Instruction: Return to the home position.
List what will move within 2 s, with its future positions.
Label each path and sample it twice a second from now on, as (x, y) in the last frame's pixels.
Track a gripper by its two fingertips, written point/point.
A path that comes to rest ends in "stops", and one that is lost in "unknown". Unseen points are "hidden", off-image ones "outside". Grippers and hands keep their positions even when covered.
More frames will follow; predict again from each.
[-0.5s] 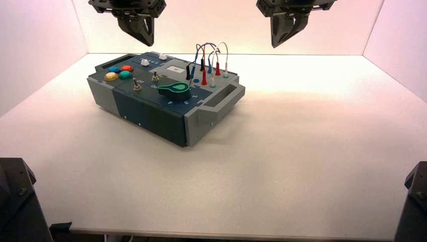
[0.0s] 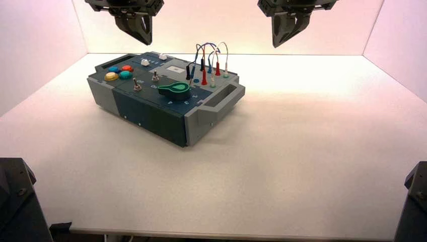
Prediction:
left gripper: (147, 45)/(150, 44) (141, 11)/(144, 10) outside outside outside
right gripper: (274, 47)/(276, 47) (283, 11)/(285, 11) outside outside outside

